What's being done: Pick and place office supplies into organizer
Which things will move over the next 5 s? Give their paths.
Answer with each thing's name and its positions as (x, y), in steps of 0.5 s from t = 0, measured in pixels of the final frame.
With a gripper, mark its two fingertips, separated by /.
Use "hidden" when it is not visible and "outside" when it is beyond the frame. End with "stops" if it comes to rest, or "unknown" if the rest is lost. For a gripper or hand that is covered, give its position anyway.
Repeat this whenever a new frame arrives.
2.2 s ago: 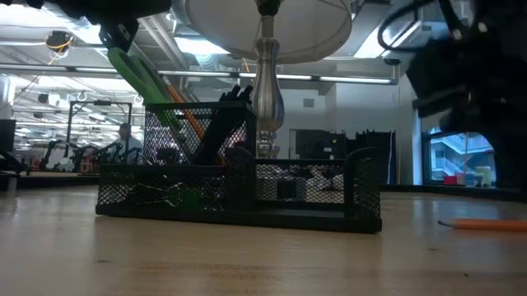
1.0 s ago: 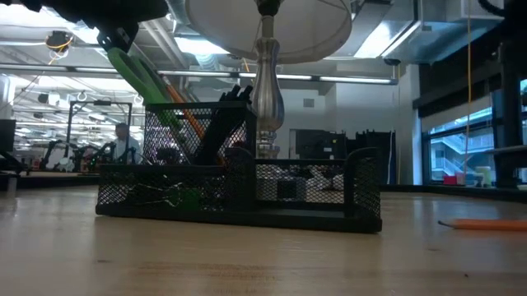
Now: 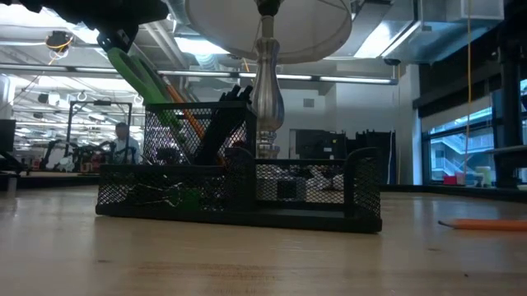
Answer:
orange pencil: (489, 224) (489, 224) (486, 223) (475, 209) (470, 164) (465, 119) (433, 73) (292, 24) (302, 64) (246, 218) (179, 294)
robot's left gripper: (168, 19)/(168, 18) (170, 20)/(169, 20) (170, 21)/(169, 20) (170, 21)/(169, 20) (170, 21)/(169, 20) (170, 18)/(169, 16) outside outside outside outside outside

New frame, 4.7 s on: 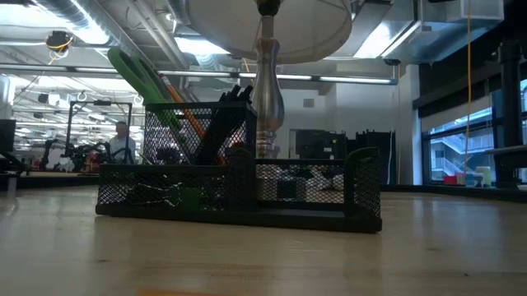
orange pencil: (179, 294) (179, 294) (179, 294) (179, 294) (179, 294) (205, 291) (273, 256) (347, 178) (291, 66) (243, 34) (216, 32)
robot's left gripper: outside outside outside outside outside outside outside outside outside outside (159, 41)/(117, 6)
robot's right gripper: outside outside outside outside outside outside outside outside outside (407, 15)/(407, 15) (364, 13)/(364, 14)

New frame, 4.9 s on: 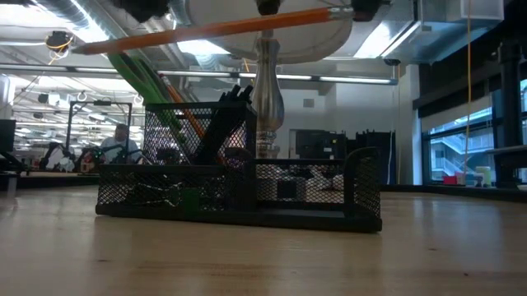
orange pencil: (220, 30) (202, 43) (195, 37) (114, 20) (54, 7) hidden hidden hidden hidden hidden hidden
robot's left gripper: (167, 20)/outside (155, 107)/(115, 93) (159, 106)/(144, 99) (126, 91)/(124, 90) outside outside outside outside outside outside outside
robot's right gripper: (371, 11)/(371, 12) (349, 6)/(349, 7) (342, 1)/(342, 2) outside outside outside outside outside outside outside outside

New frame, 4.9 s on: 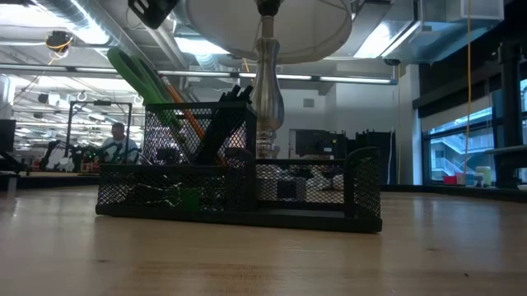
orange pencil: hidden hidden hidden hidden (208, 31) (250, 54) (249, 87) (229, 112) stops
robot's right gripper: outside outside outside outside outside (296, 1)/(296, 4) (284, 42)/(284, 44) (272, 68)/(274, 72) (272, 64)/(274, 70) (281, 54)/(284, 67) outside/(363, 10)

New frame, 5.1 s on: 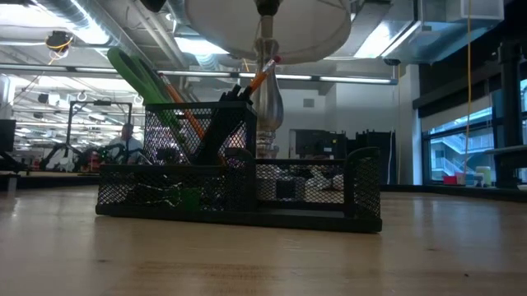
blue sticky note pad: hidden hidden hidden hidden hidden hidden hidden hidden hidden (412, 54) (366, 76)
robot's left gripper: outside (207, 3)/outside (236, 17)/outside (239, 10)/outside (240, 11)/outside (240, 11)/outside (240, 11)/outside (240, 11)/outside (240, 11)/outside (234, 4)/outside outside
robot's right gripper: outside outside outside outside outside outside outside outside outside outside (376, 67)/(376, 68)

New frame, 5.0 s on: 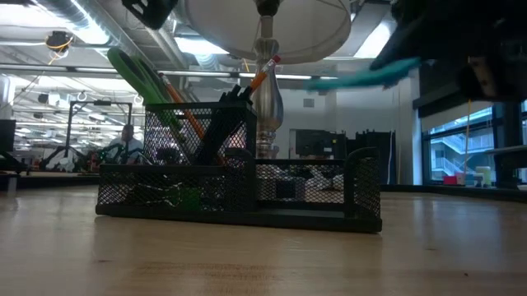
blue sticky note pad: (366, 76) (333, 95) (305, 142) (301, 175) (305, 182) (306, 185) (307, 206) (308, 210) stops
robot's left gripper: outside outside (155, 8)/outside (140, 17)/outside (142, 18)/outside (142, 18)/outside (129, 21)/outside (188, 39)/(165, 14) outside outside (138, 13)/(136, 6)
robot's right gripper: (376, 67)/(376, 68) (350, 89)/(351, 90) (324, 115)/(325, 115) (326, 148)/(328, 150) (327, 158)/(332, 160) (320, 155)/(337, 165) (343, 119)/(365, 133) outside outside (386, 13)/(382, 28) (390, 37)/(387, 47)

